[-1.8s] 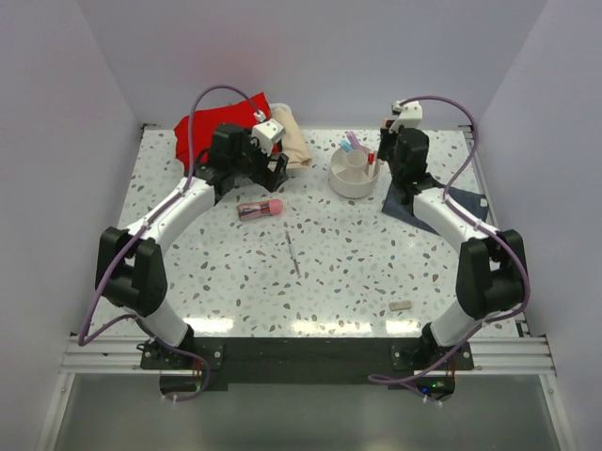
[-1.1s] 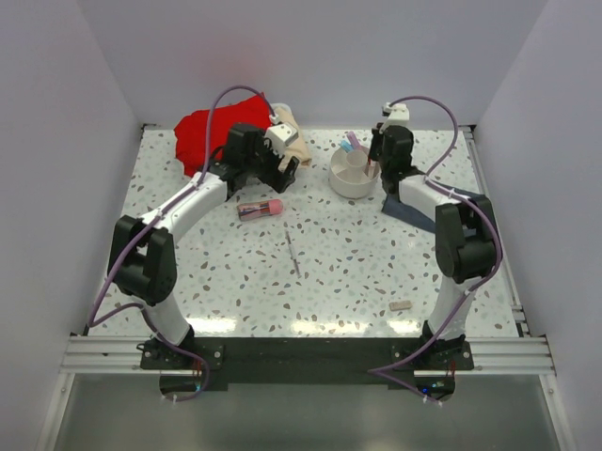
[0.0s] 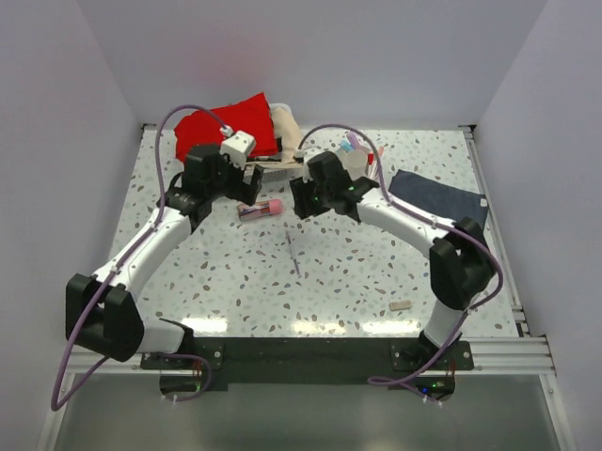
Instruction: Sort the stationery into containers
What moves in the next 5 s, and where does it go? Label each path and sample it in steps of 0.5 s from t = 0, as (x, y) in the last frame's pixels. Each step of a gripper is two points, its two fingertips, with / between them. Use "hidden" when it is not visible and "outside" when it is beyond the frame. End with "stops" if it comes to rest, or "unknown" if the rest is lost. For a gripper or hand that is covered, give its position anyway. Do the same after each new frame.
thin purple pen: (293, 253) (293, 253) (294, 253) (299, 256) (317, 223) (336, 187) (348, 169) (355, 161) hidden hidden hidden
robot's left gripper: (233, 172)/(262, 187) (208, 174)/(241, 184) (208, 177)/(240, 187) (208, 176)/(240, 187) (210, 179)/(242, 189) (218, 159)/(249, 171) (239, 140)/(267, 153) (250, 141)/(277, 156) (252, 140)/(279, 155) (255, 141)/(282, 156) (257, 142)/(283, 157)
robot's right gripper: (298, 210)/(311, 204) (290, 231)/(300, 226) (283, 239)/(296, 234) (291, 241)/(295, 240) (290, 241)/(291, 241) (330, 168)/(330, 168) (347, 138)/(347, 138) (352, 135)/(352, 134) (361, 147)/(362, 147) (376, 142)/(376, 142) (378, 148)/(378, 148)

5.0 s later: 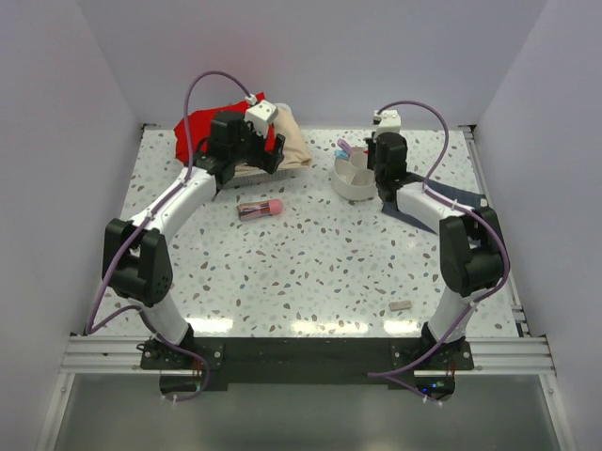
robot's left gripper: (257, 142)/(284, 157) (256, 141)/(283, 157) (252, 143)/(279, 159) (249, 149)/(276, 166) (249, 149)/(276, 166) (249, 149)/(276, 166) (249, 150)/(276, 166) (249, 150)/(276, 166) (249, 151)/(276, 167) (250, 151)/(277, 168) (252, 146)/(279, 162)
robot's right gripper: (378, 149)/(378, 149) (373, 157)/(384, 156) (382, 167)/(404, 154) (396, 287)/(393, 262) (396, 302)/(387, 278) (399, 310)/(389, 287) (396, 312)/(387, 291) (393, 310)/(388, 299) (377, 267)/(377, 265) (333, 168)/(334, 166) (328, 157)/(329, 155)

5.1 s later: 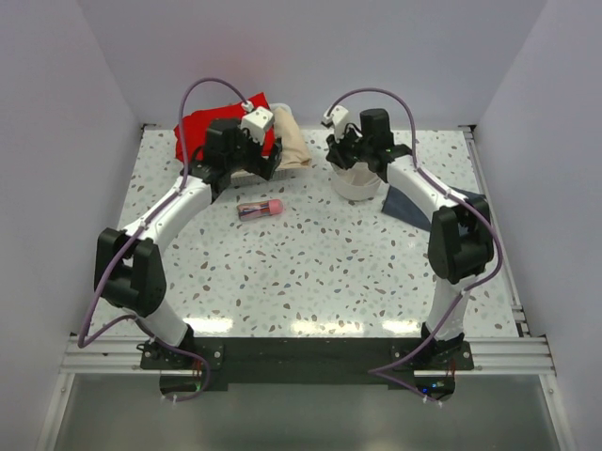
pink-capped pencil tube: (260, 210) (260, 210) (260, 210) (260, 210) (260, 210) (260, 210) (260, 210) (260, 211) (266, 213) (317, 171) (354, 144)
robot's left gripper: (253, 146)/(280, 162) (253, 147)/(280, 163) (241, 143)/(269, 159) (246, 176)/(260, 205) (275, 192)/(277, 219) (270, 194)/(273, 219) (276, 203)/(278, 223) (270, 205)/(272, 224) (272, 218)/(273, 229) (325, 160)/(327, 175) (363, 132)/(367, 145)
robot's right gripper: (329, 156)/(331, 154) (333, 157)/(340, 150) (316, 178)/(320, 168) (295, 194)/(298, 183) (346, 174)/(355, 167) (359, 162)/(369, 157) (367, 160)/(377, 156) (367, 163)/(376, 160) (370, 166)/(379, 162) (401, 158)/(411, 159) (400, 159)/(411, 160)

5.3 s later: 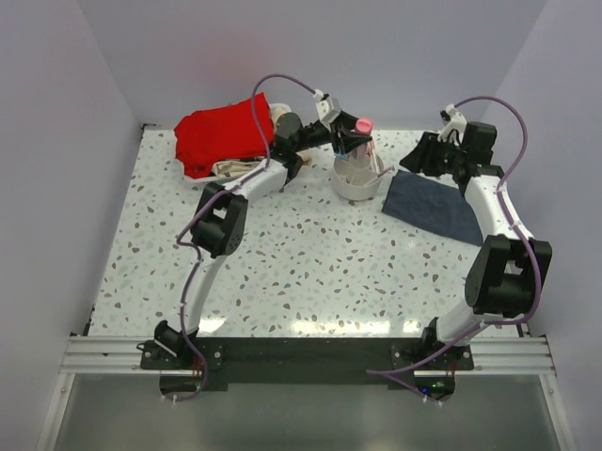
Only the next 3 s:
pink-capped pencil tube: (360, 138) (361, 144) (362, 148) (359, 156) stops
robot's left gripper: (367, 124)/(371, 136) (368, 130)/(372, 142) (367, 134)/(371, 145) (364, 136)/(370, 149) (357, 125)/(367, 150) (284, 107)/(306, 139) (229, 156)/(257, 179)
robot's right gripper: (401, 162)/(411, 163) (404, 160)/(415, 161) (406, 160)/(417, 161) (406, 161)/(417, 162) (406, 161)/(417, 162) (415, 159)/(445, 164) (427, 176)/(460, 181)

